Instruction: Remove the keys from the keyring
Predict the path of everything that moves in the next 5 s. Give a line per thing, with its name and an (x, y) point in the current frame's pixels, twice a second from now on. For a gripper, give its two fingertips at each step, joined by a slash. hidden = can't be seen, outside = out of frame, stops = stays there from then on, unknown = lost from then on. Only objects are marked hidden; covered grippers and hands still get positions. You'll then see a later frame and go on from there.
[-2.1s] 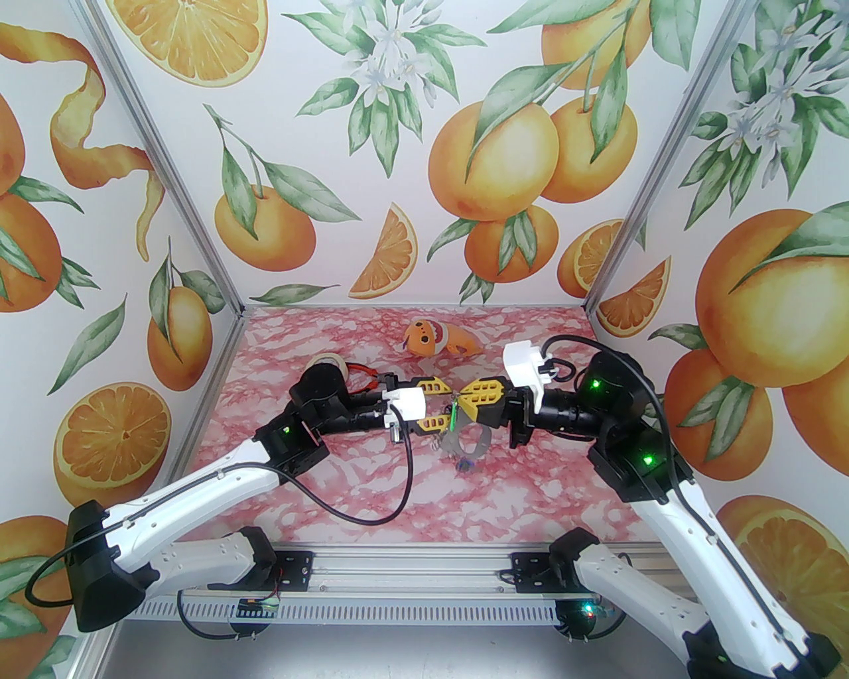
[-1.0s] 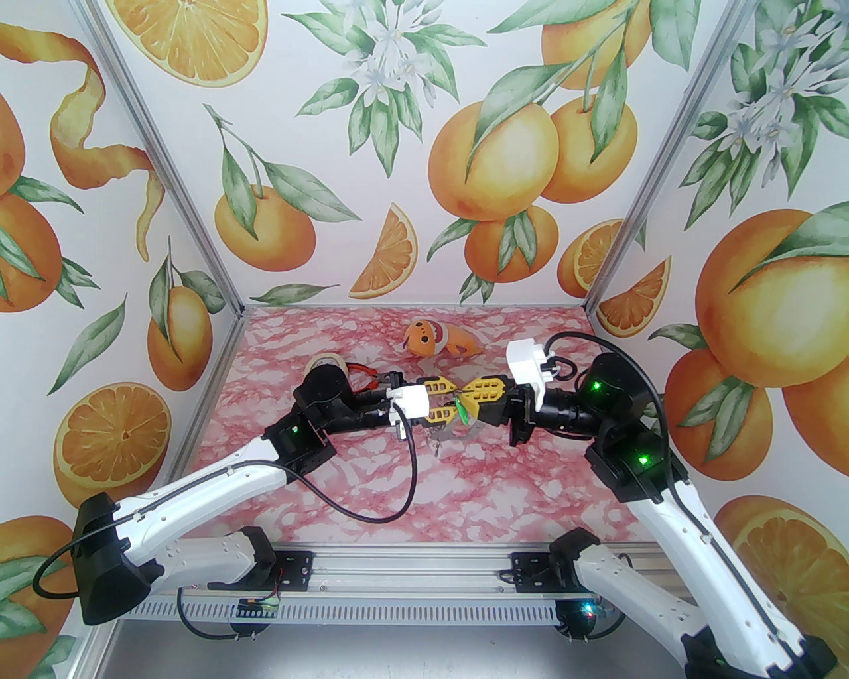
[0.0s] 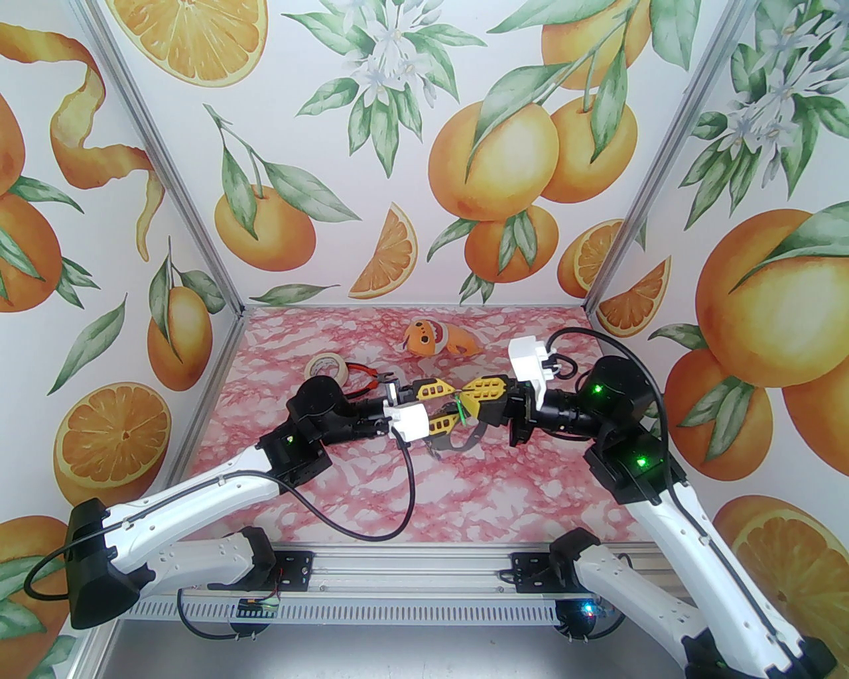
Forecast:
metal key organizer plate with rings: (458, 427) (457, 425) (455, 424) (458, 424) (460, 422) (459, 418) (458, 413) (456, 410) (447, 410) (448, 415) (458, 432)
key with blue tag: (434, 452) (432, 447) (430, 442) (438, 450) (444, 450) (444, 439) (443, 428) (445, 432) (435, 429) (432, 444) (443, 467)
left gripper: (455, 389)/(459, 416) (451, 385)/(456, 412) (446, 382)/(452, 408) (449, 384)/(453, 406) (452, 385)/(453, 402) (452, 384)/(452, 396) (452, 382)/(451, 390) (447, 375)/(447, 388) (443, 374)/(445, 397) (448, 383)/(447, 415) (446, 391)/(446, 414)

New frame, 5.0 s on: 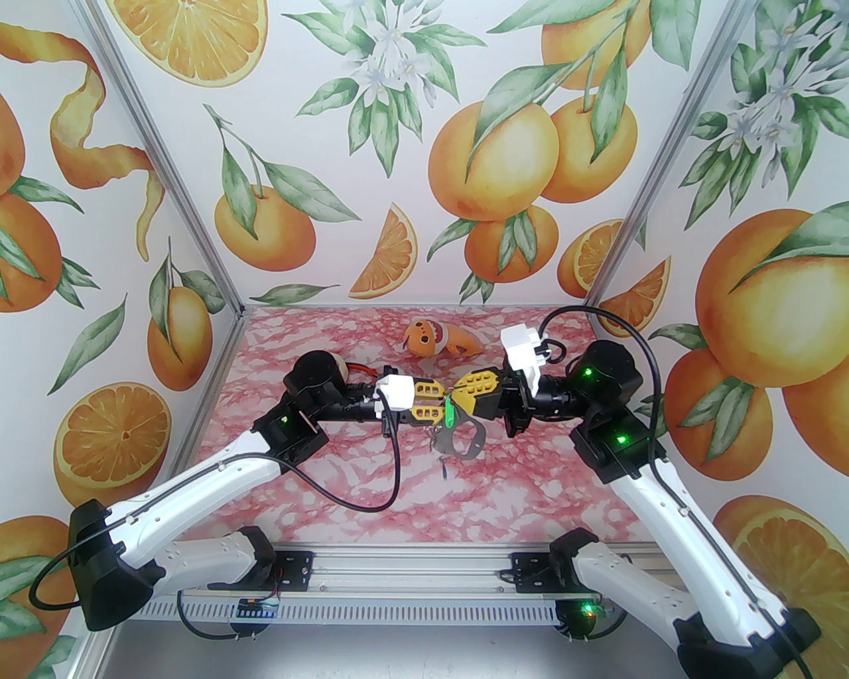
metal key organizer plate with rings: (458, 432) (448, 415) (446, 415) (444, 415) (442, 415) (444, 418) (446, 421) (448, 424) (448, 423) (440, 412) (412, 368)
key with green tag: (450, 411) (447, 406) (449, 407) (451, 408) (452, 408) (451, 412) (450, 416) (448, 419) (448, 426) (451, 428) (469, 423)
key with blue tag: (443, 467) (446, 436) (444, 440) (441, 443) (439, 447) (438, 447) (437, 448) (436, 448) (436, 448) (429, 438) (400, 401)
left gripper: (446, 391)/(446, 414) (448, 394)/(447, 402) (449, 393)/(448, 401) (450, 392)/(449, 400) (451, 391)/(450, 399) (450, 395)/(448, 405) (449, 399)/(447, 412) (448, 403)/(446, 418) (452, 398)/(450, 407) (445, 384)/(444, 389) (403, 341)/(403, 346)
right gripper: (451, 391)/(451, 397) (454, 389)/(454, 394) (453, 391)/(453, 396) (453, 393)/(453, 398) (452, 395)/(452, 400) (451, 397)/(451, 403) (450, 400)/(450, 405) (448, 402)/(448, 407) (448, 412)/(448, 417) (453, 418)/(453, 424) (469, 416)/(470, 422)

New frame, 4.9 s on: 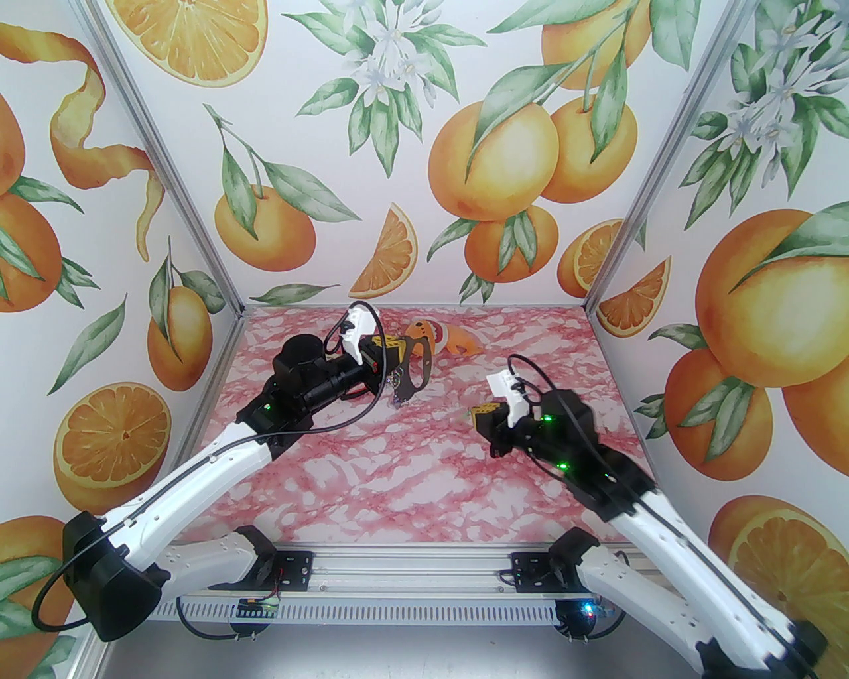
metal key organizer plate with rings: (411, 370) (413, 362) (419, 357) (428, 355) (431, 355) (425, 353) (401, 368) (394, 398) (424, 440) (401, 450) (435, 457)
key with green tag: (470, 418) (464, 447) hidden hidden hidden (463, 448) (463, 448) (463, 448) (463, 448) (463, 448) hidden
key with blue tag: (398, 400) (409, 403) (434, 411) (439, 406) (434, 410) (433, 409) (426, 392) (431, 396) (427, 412) (425, 424) (432, 439)
left gripper: (405, 342)/(405, 347) (395, 334)/(397, 340) (400, 330)/(401, 335) (408, 329)/(409, 334) (411, 328)/(413, 333) (405, 324)/(407, 329) (376, 360)/(378, 365) (357, 395)/(361, 401) (377, 394)/(394, 423) (403, 397)/(415, 436) (418, 418)/(422, 457)
right gripper: (471, 410)/(471, 415) (463, 440)/(464, 448) (452, 412)/(439, 436) (440, 400)/(425, 427) (429, 402)/(423, 420) (427, 407)/(426, 413) (422, 389)/(422, 394) (429, 392)/(430, 397) (425, 404)/(425, 410) (422, 419)/(422, 424) (434, 438)/(434, 443)

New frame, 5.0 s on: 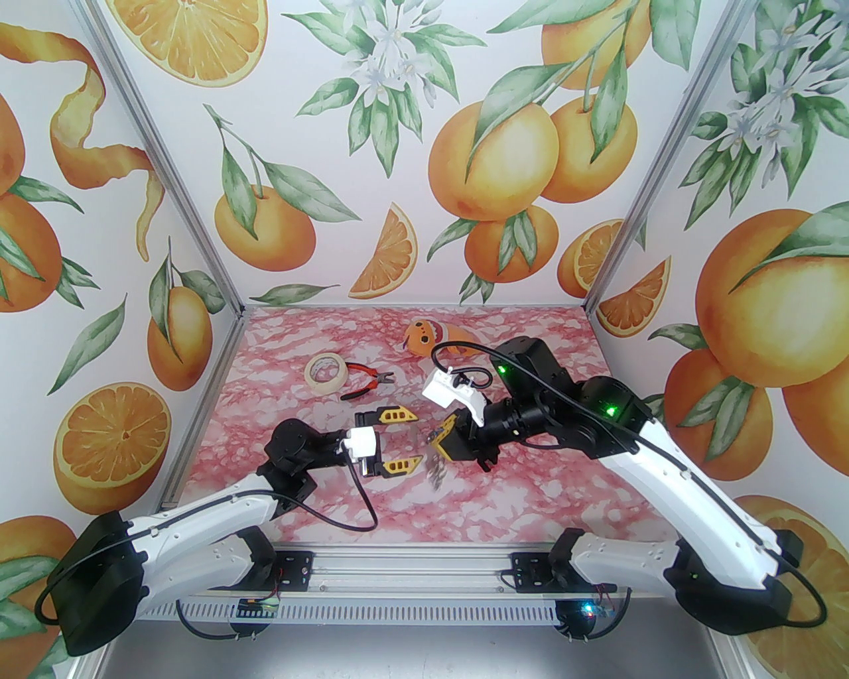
metal key organizer plate with rings: (435, 458) (432, 448) (428, 440) (423, 431) (419, 423) (419, 418) (422, 410) (423, 404) stops
key with blue tag: (432, 439) (428, 439) (429, 438) (430, 437) (432, 436) (434, 435) (433, 427) (434, 421) stops
left gripper: (418, 418)/(422, 458) (427, 422)/(428, 454) (426, 424)/(428, 446) (425, 426)/(427, 438) (425, 427)/(426, 432) (427, 426)/(429, 431) (428, 420)/(430, 426) (429, 415)/(430, 420) (430, 414)/(431, 420) (430, 411)/(432, 416) (432, 407)/(434, 412)
right gripper: (434, 438)/(434, 443) (427, 442)/(427, 447) (430, 438)/(429, 446) (434, 434)/(431, 445) (438, 427)/(433, 442) (443, 410)/(433, 432) (432, 416)/(426, 431) (433, 417)/(429, 434) (436, 410)/(429, 426) (433, 415)/(428, 433) (436, 409)/(431, 425)

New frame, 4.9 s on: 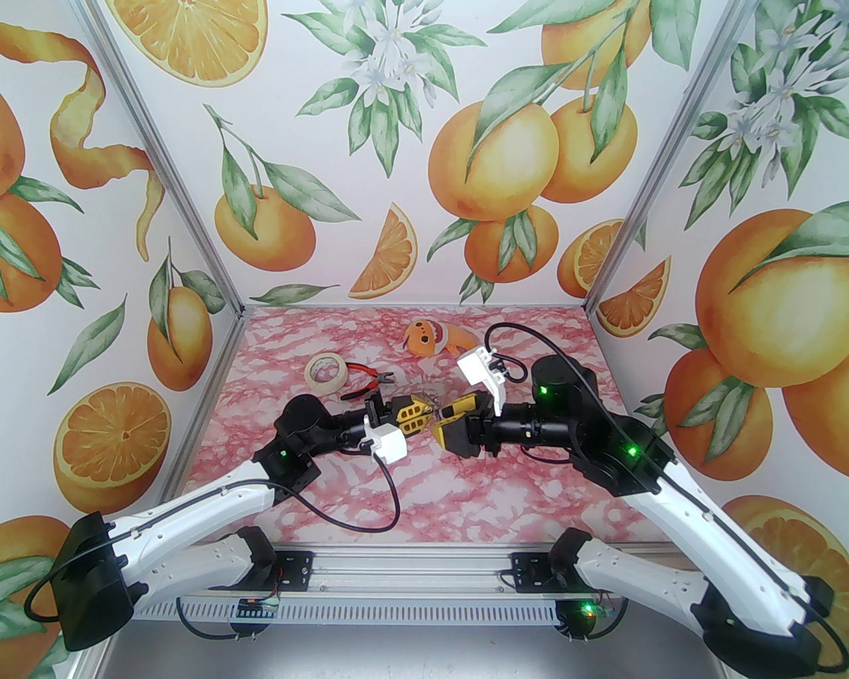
metal key organizer plate with rings: (426, 399) (420, 394) (420, 392) (421, 391) (423, 387) (424, 385) (424, 384) (428, 386) (431, 395) (442, 419) (444, 436)
left gripper: (432, 408)/(434, 414) (430, 401)/(433, 406) (430, 398)/(433, 403) (431, 397)/(434, 402) (435, 393)/(437, 399) (436, 391)/(438, 397) (437, 391)/(439, 397) (441, 394)/(442, 400) (444, 404)/(444, 411) (439, 417)/(440, 430) (431, 416)/(434, 434)
right gripper: (438, 410)/(432, 427) (430, 408)/(425, 418) (430, 404)/(425, 411) (431, 399)/(427, 404) (435, 397)/(432, 402) (438, 393)/(435, 399) (442, 390)/(439, 396) (446, 393)/(444, 398) (448, 399)/(447, 404) (445, 407)/(445, 412) (439, 410)/(438, 415)

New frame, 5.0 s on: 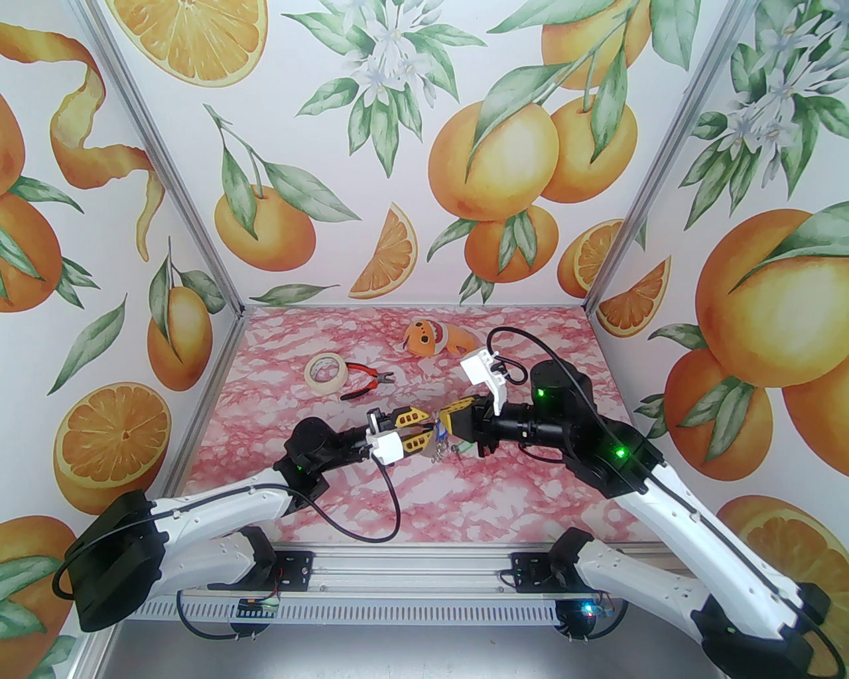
metal key organizer plate with rings: (444, 436) (444, 435) (445, 434) (446, 434) (448, 431) (451, 432) (434, 436) (422, 449) (418, 455) (415, 460) (414, 447)
key with blue tag: (442, 432) (440, 431) (445, 428) (449, 426) (451, 422) (455, 416) (454, 422) (444, 438) (440, 436) (438, 427) (437, 414)
left gripper: (431, 416)/(434, 434) (432, 416)/(435, 432) (436, 415)/(438, 430) (440, 413)/(441, 427) (444, 412)/(446, 422) (451, 411)/(452, 416) (444, 415)/(444, 420) (431, 428)/(431, 433) (425, 429)/(425, 436) (422, 424)/(423, 434) (416, 407)/(424, 424)
right gripper: (439, 410)/(438, 415) (436, 410)/(435, 415) (441, 408)/(440, 414) (446, 407)/(445, 412) (450, 404)/(450, 410) (456, 403)/(456, 410) (467, 400)/(456, 414) (453, 416)/(449, 434) (438, 425)/(436, 440) (434, 423)/(434, 428) (434, 409)/(434, 414)

